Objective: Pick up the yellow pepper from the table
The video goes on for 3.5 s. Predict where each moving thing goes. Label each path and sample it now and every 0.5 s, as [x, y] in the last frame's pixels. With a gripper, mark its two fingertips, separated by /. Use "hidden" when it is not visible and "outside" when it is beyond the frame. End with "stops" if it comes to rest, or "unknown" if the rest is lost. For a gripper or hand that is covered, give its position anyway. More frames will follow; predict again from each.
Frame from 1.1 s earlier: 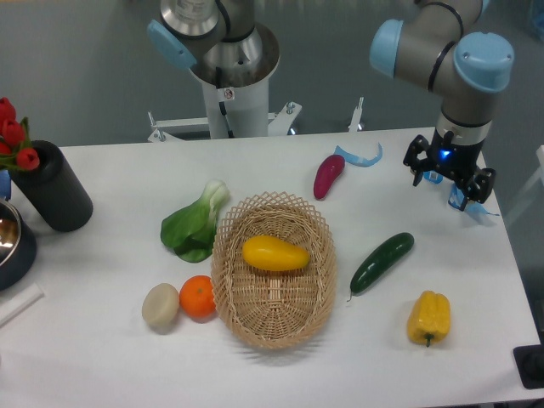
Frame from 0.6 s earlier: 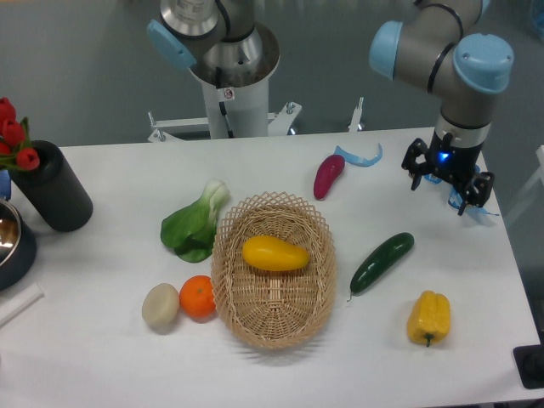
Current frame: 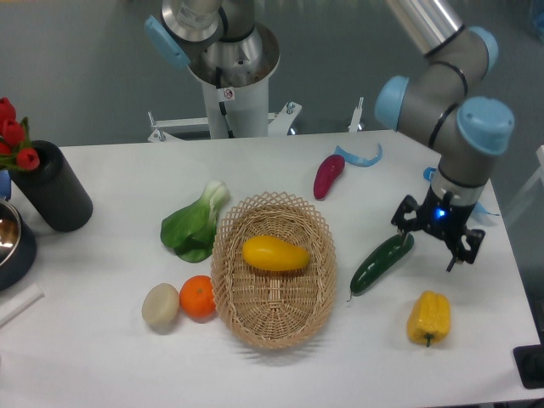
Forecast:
yellow bell pepper: [429, 318] [429, 318] [429, 318] [429, 318] [432, 317] [436, 314] [435, 289] [428, 267]
gripper: [445, 270]/[402, 246] [449, 296]/[403, 275] [463, 307]/[415, 290] [455, 320]/[408, 305] [455, 320]/[411, 306] [435, 313]/[434, 312] [441, 291]/[439, 291] [431, 255]/[428, 255]

